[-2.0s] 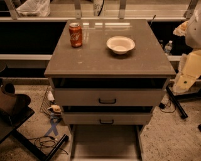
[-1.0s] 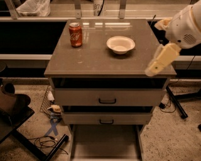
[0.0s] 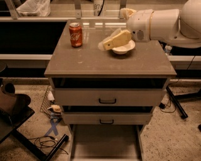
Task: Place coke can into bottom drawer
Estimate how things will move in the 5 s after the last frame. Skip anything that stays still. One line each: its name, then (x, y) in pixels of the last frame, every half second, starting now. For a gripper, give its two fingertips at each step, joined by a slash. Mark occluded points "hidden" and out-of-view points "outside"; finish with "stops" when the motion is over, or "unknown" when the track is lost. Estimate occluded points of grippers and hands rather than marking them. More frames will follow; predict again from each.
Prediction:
robot gripper with yellow fingers: (100, 47)/(121, 12) (97, 47)/(119, 15) (84, 46)/(111, 24) (79, 41)/(107, 26) (76, 37)/(103, 23) (72, 35)/(99, 21) (68, 37)/(95, 21) (64, 35)/(87, 21) (63, 29)/(76, 21) (63, 28)/(75, 21) (63, 27)/(73, 20)

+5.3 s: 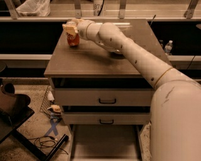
red coke can: (73, 34) (81, 32) (91, 40) (104, 56) (115, 74) (118, 90) (118, 96) (117, 101) (115, 115) (114, 126) (113, 134)
robot gripper with yellow fingers: (63, 26)/(72, 20) (72, 23)/(81, 17) (82, 32)/(91, 25) (95, 49)/(104, 39) (106, 67)/(114, 56) (109, 85)/(117, 73) (110, 91)/(118, 80) (109, 97)/(116, 86) (108, 114)/(113, 102) (108, 129)/(111, 116) (107, 138)/(109, 125)

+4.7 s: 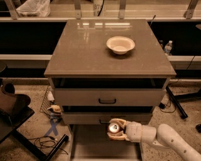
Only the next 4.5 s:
red coke can: (114, 130) (112, 135) (109, 139) (105, 142) (100, 145) (100, 145) (97, 146) (96, 146) stops
robot gripper with yellow fingers: (108, 134)/(111, 121) (106, 139)/(109, 127) (103, 143)/(105, 131) (99, 146)/(101, 135) (95, 149)/(97, 138) (95, 149)/(97, 138) (92, 149)/(94, 139) (92, 150)/(94, 140) stops

